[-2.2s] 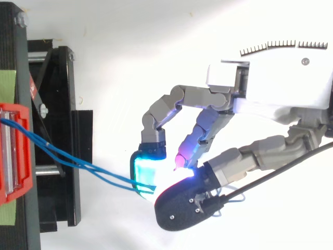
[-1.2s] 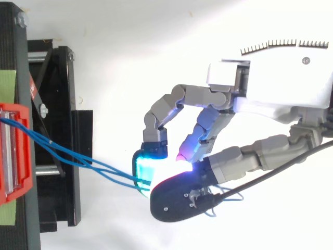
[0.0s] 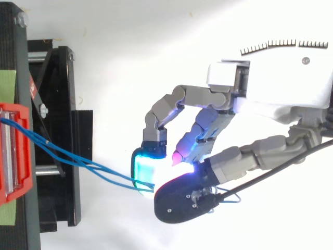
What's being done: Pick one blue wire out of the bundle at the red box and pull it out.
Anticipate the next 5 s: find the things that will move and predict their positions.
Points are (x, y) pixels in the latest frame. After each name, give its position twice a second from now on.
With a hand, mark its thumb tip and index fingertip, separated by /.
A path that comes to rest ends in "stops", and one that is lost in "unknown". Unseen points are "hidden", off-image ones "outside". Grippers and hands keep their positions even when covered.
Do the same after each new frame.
blue wire: (127, 178) (126, 179) (126, 181) (127, 181) (125, 181) (124, 179) (124, 182) (124, 182) (124, 183) (125, 184) (127, 185)
robot hand: (159, 198)/(151, 192) (163, 207)/(149, 193) (167, 215)/(147, 194) (165, 208)/(152, 195) (165, 208)/(155, 197) (161, 209)/(152, 197) (162, 214)/(148, 199) (162, 215)/(149, 200) (161, 212)/(148, 199) (160, 205)/(147, 197) (159, 205)/(149, 196)

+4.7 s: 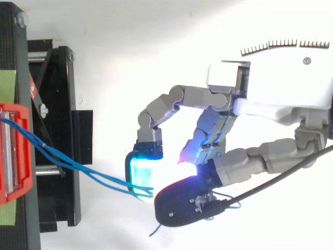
blue wire: (127, 184) (127, 185) (131, 186) (130, 187) (128, 187) (130, 188) (134, 186) (135, 190) stops
robot hand: (160, 202)/(147, 196) (159, 206)/(150, 197) (153, 198)/(155, 198) (155, 200)/(153, 198) (157, 202)/(151, 198) (157, 211)/(155, 198) (168, 223)/(161, 197) (166, 225)/(161, 199) (163, 226)/(160, 204) (147, 186)/(159, 202) (148, 197)/(158, 204)

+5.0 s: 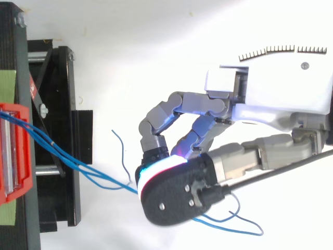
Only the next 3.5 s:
blue wire: (136, 192) (136, 192) (136, 192) (132, 187) (125, 177) (122, 174) stops
robot hand: (148, 197)/(158, 204) (158, 223)/(157, 205) (157, 224)/(156, 205) (155, 220)/(153, 197) (155, 209)/(152, 181) (154, 205)/(151, 175) stops

